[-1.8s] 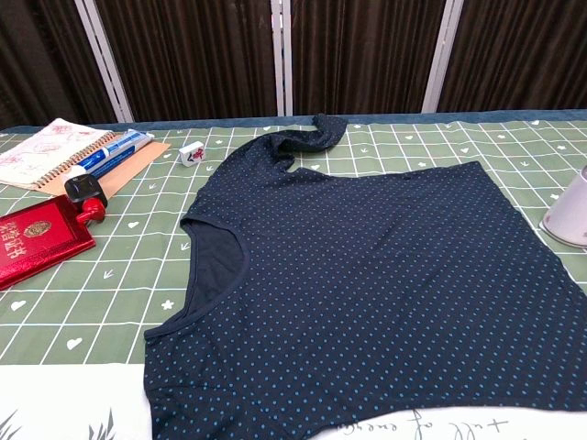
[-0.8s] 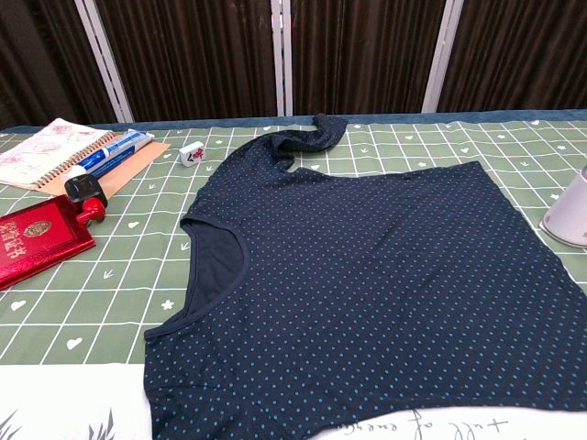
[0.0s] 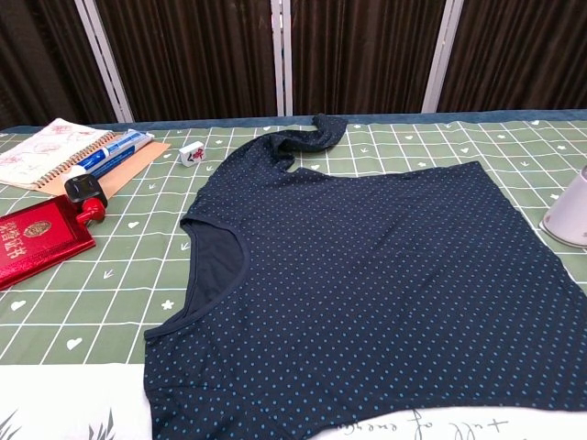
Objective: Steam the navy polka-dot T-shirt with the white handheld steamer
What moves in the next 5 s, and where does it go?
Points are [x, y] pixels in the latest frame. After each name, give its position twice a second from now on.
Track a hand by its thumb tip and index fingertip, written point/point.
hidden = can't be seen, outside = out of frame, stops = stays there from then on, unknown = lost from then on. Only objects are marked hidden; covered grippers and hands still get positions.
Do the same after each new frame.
white handheld steamer: [583, 209] [583, 209] [583, 208] [580, 197] [574, 157] [464, 168] [370, 241] [399, 252] [429, 259] [441, 262] [393, 281]
right five-fingered robot hand: outside outside outside outside outside [492, 166]/[471, 134] [396, 230]/[370, 199] [425, 243]/[399, 213] [454, 253]/[428, 224] [467, 258]/[440, 228] [422, 275]/[394, 243]

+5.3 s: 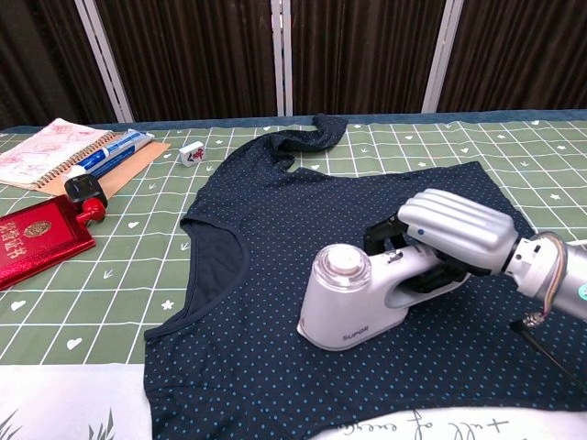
white handheld steamer: [371, 292] [466, 260] [480, 255] [439, 282] [445, 288] [483, 275] [514, 266] [477, 293] [463, 270] [525, 185] [575, 173]
right five-fingered robot hand: [400, 287]/[371, 254] [494, 258]/[467, 225] [506, 254]/[479, 221] [470, 276]/[438, 244] [478, 281]/[444, 249] [514, 272]/[481, 239] [543, 266]/[511, 232] [511, 286]/[475, 252] [491, 261]/[461, 227] [548, 183]/[529, 153] outside

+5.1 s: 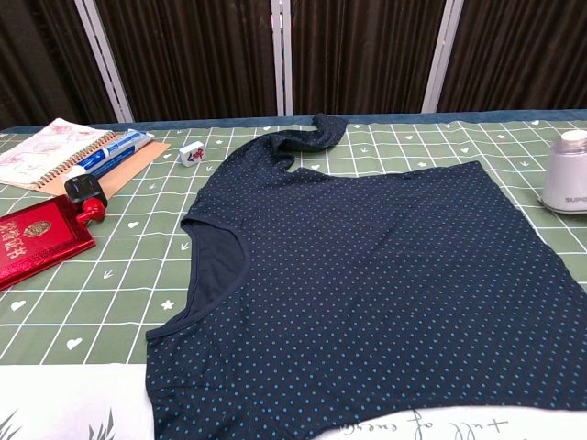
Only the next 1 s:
white handheld steamer: [583, 174] [581, 186] [581, 187]

